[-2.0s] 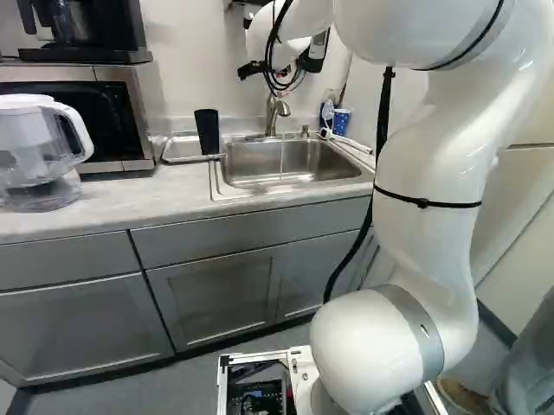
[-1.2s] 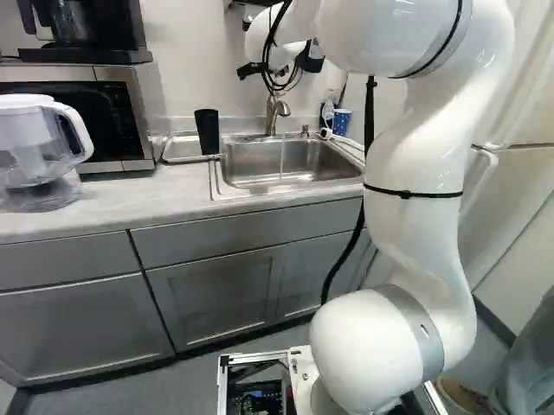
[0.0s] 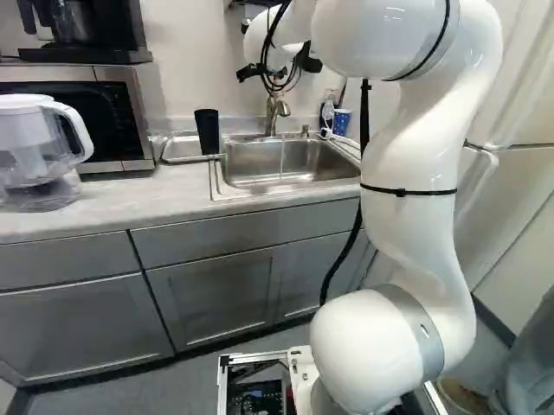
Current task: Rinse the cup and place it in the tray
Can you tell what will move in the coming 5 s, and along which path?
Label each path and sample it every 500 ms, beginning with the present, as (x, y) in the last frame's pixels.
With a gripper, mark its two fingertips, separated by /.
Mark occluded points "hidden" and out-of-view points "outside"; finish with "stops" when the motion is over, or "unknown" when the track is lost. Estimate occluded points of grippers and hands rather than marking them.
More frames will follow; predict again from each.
black gripper with orange tips: (243, 80)/(283, 77) (244, 83)/(283, 80) (244, 86)/(284, 83) (243, 88)/(283, 84) (236, 86)/(279, 83) (231, 86)/(275, 84) (229, 98)/(274, 95) (234, 112)/(279, 109) (246, 122)/(290, 120) (258, 132)/(300, 130) (261, 134)/(302, 132)

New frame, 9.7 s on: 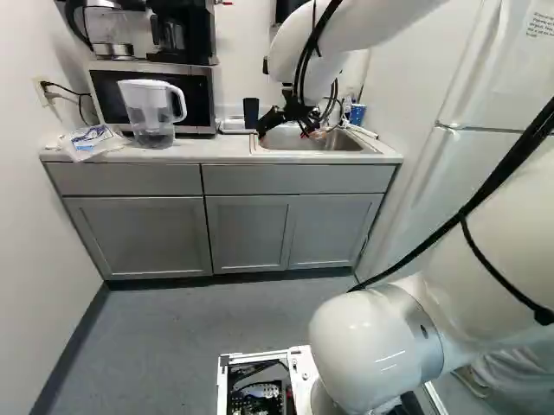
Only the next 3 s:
black gripper with orange tips: (261, 143)/(302, 138) (264, 150)/(304, 145) (269, 160)/(309, 155) (275, 171)/(315, 168) (280, 180)/(320, 180) (283, 187)/(324, 189) (284, 191)/(325, 196)

